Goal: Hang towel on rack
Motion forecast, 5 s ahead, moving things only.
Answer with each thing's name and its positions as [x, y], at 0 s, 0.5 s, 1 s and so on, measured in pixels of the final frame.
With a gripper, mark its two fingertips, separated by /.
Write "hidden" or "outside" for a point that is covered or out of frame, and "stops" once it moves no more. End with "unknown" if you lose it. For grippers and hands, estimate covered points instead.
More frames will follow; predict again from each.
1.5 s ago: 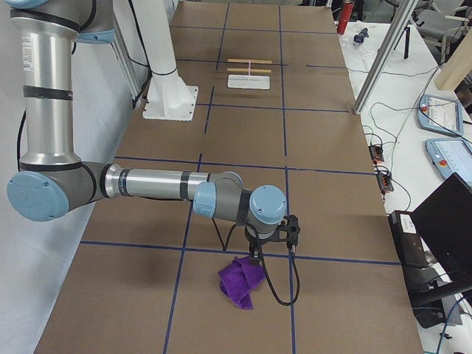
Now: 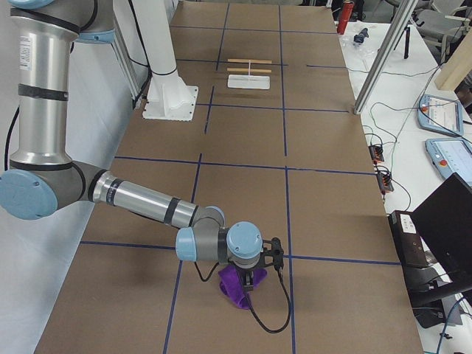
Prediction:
purple towel: [241, 282] [241, 283] [241, 284] [245, 280] [260, 256] [276, 232] [302, 177] [304, 125] [290, 81] [275, 70] [261, 60]
robot's left gripper: outside outside outside outside outside outside outside outside [296, 0]/outside [289, 19]/[290, 15] [287, 22]/[286, 15]
robot's right gripper: [245, 255]/[248, 282] [238, 261]/[243, 286] [236, 265]/[242, 288] [236, 271]/[241, 287] [242, 274]/[242, 276] [268, 237]/[269, 238] [308, 166]/[308, 168] [305, 115]/[306, 117] [288, 76]/[289, 77] [269, 61]/[269, 63] [259, 55]/[260, 56]

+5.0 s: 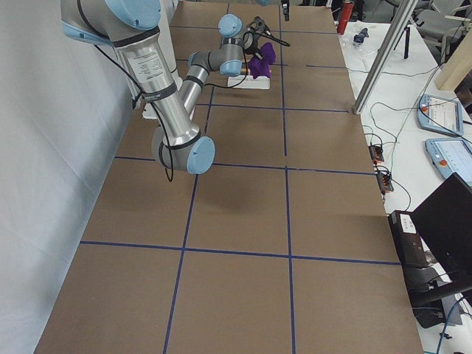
robot's left gripper: [287, 21]/[286, 15] [286, 30]/[286, 21] [279, 40]/[281, 29] [271, 46]/[273, 37] [268, 48]/[269, 39] [268, 48]/[268, 43] [268, 46]/[268, 45] [268, 45]/[268, 45] [268, 45]/[268, 45] [262, 38]/[262, 38] [265, 34]/[265, 34]
robot's right gripper: [260, 55]/[260, 56] [256, 52]/[256, 53] [255, 51]/[256, 52] [255, 51]/[256, 52] [255, 50]/[256, 51] [255, 50]/[256, 51] [255, 50]/[256, 51] [250, 45]/[258, 53] [247, 42]/[259, 55] [250, 43]/[262, 56] [266, 66]/[275, 82]

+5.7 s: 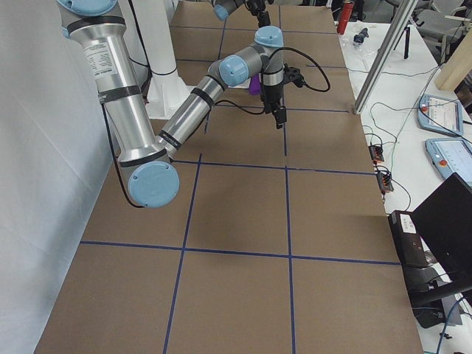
robot's left gripper: [271, 36]/[271, 36] [259, 32]/[259, 32] [251, 36]/[251, 36] [251, 39]/[251, 39] [253, 43]/[253, 43] [252, 47]/[252, 47] [253, 49]/[254, 50] [252, 46]/[252, 50] [258, 36]/[257, 43] [273, 19]/[271, 30] [278, 8]/[275, 18]
robot's right gripper: [268, 114]/[279, 128] [267, 122]/[277, 136] [267, 122]/[277, 136] [267, 123]/[277, 137] [269, 144]/[277, 161] [269, 179]/[276, 199] [268, 188]/[274, 209] [266, 194]/[271, 216] [263, 196]/[267, 219] [263, 199]/[265, 223] [269, 224]/[273, 250]

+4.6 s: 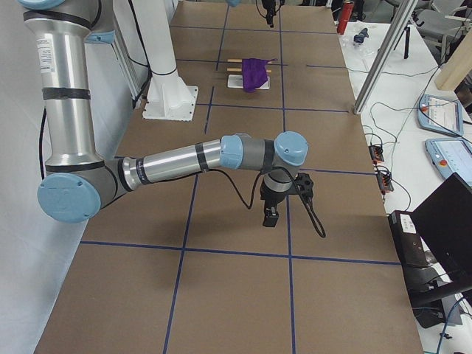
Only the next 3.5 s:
robot's left gripper: [275, 17]/[272, 28] [278, 7]/[275, 16] outside/[276, 2] outside stops
robot's right gripper: [264, 201]/[266, 225] [270, 226]/[273, 251] [271, 223]/[272, 249] [271, 224]/[271, 250] stops

